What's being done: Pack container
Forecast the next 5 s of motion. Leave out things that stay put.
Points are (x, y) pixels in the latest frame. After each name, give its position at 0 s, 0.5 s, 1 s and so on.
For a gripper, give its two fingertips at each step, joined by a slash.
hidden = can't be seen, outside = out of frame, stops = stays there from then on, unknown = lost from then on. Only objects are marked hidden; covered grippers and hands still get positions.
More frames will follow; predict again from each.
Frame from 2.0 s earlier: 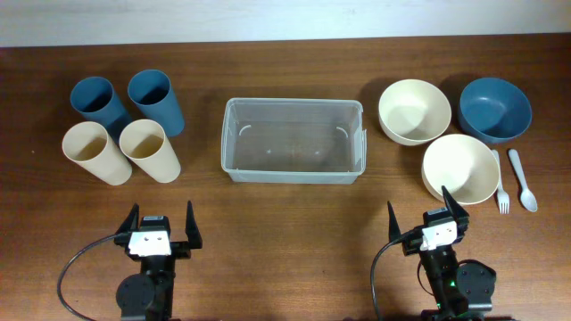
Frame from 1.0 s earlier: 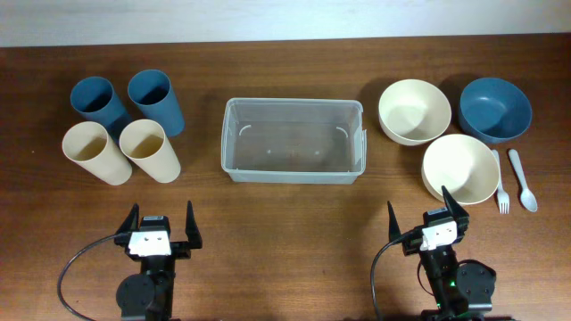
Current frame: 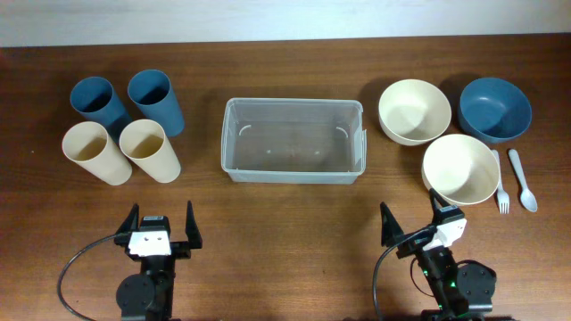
robot's right gripper: (384, 204)/(426, 192) (385, 207)/(428, 187) (395, 176)/(439, 163) (419, 157)/(473, 154) (438, 162)/(495, 169) (420, 159)/(472, 164) (409, 163)/(456, 159) (422, 163)/(468, 165) (430, 164)/(474, 178) (487, 172)/(520, 209) (468, 181)/(496, 217)

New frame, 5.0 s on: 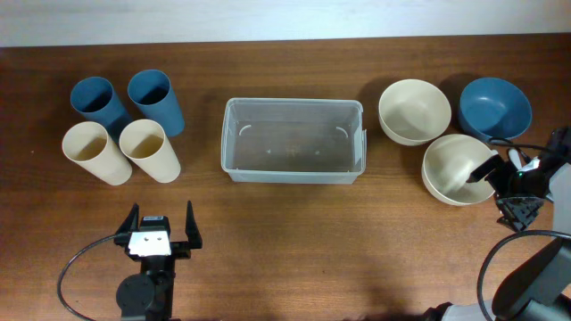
robot's right gripper: (468, 181)/(496, 217) (472, 187)/(496, 224) (472, 187)/(495, 224) (470, 187)/(494, 223) (467, 187)/(489, 223) (466, 187)/(488, 223) (466, 186)/(489, 222) (458, 182)/(482, 215) (457, 180)/(481, 211) (456, 181)/(480, 211) (461, 184)/(477, 205)

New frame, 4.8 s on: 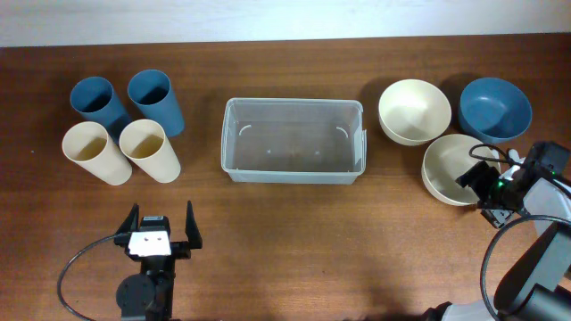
cream bowl: (460, 169) (460, 169) (451, 169) (445, 174) (453, 169) (428, 153) (393, 137) (363, 127) (338, 129) (314, 132) (311, 134)
robot's right gripper: (458, 181)/(479, 209) (463, 188)/(474, 202) (468, 195)/(468, 195) (464, 201)/(464, 201) (472, 199)/(472, 199) (472, 183)/(472, 183) (426, 166)/(426, 166) (390, 134)/(390, 134) (359, 138)/(359, 138) (345, 138)/(345, 138) (346, 142)/(346, 142)

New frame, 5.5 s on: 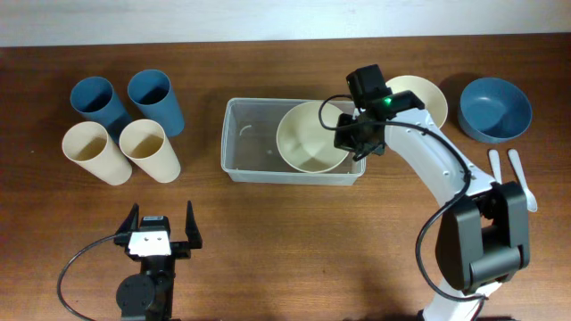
robot's right gripper: (347, 144)/(348, 144) (348, 143)/(352, 144) (347, 142)/(354, 144) (346, 109)/(367, 114) (392, 110)/(428, 117) (433, 172)/(494, 187) (449, 148)/(511, 169) (421, 112)/(463, 137) (416, 100)/(443, 131) (408, 117)/(432, 147) (403, 129)/(426, 158)

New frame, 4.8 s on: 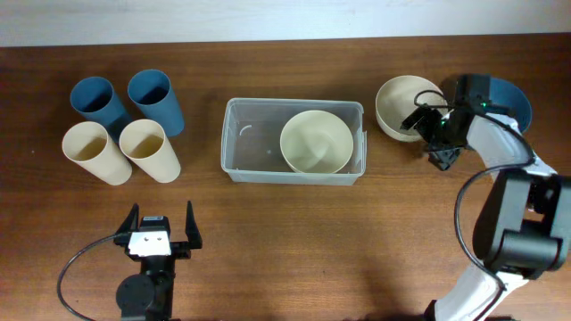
cream bowl: (411, 108) (411, 108) (411, 108) (411, 108) (411, 108) (410, 108) (405, 95) (379, 95) (350, 102) (334, 116) (318, 130)
robot's right gripper: (403, 127)/(427, 156) (404, 128)/(428, 157) (405, 124)/(429, 153) (406, 123)/(428, 151) (406, 129)/(424, 151) (412, 137)/(417, 142) (423, 122)/(423, 122) (440, 82)/(440, 82) (377, 108)/(377, 108) (357, 121)/(357, 121) (350, 127)/(350, 127)

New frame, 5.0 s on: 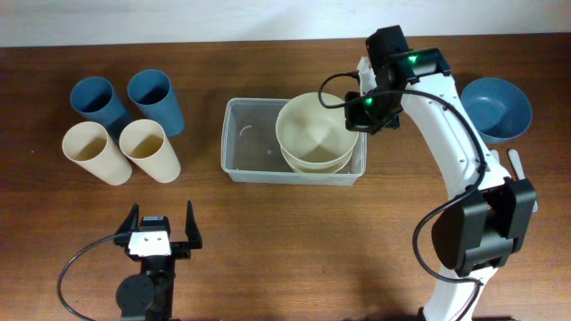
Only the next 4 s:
cream bowl: (318, 130) (317, 130) (318, 131) (317, 136) (315, 139) stops
robot's right gripper: (350, 127)/(350, 127) (349, 128)/(349, 128) (350, 129)/(350, 129) (348, 134)/(348, 134) (343, 134)/(348, 135) (342, 135)/(342, 135) (342, 127)/(367, 130) (457, 97)/(499, 122) (511, 97)/(541, 133)

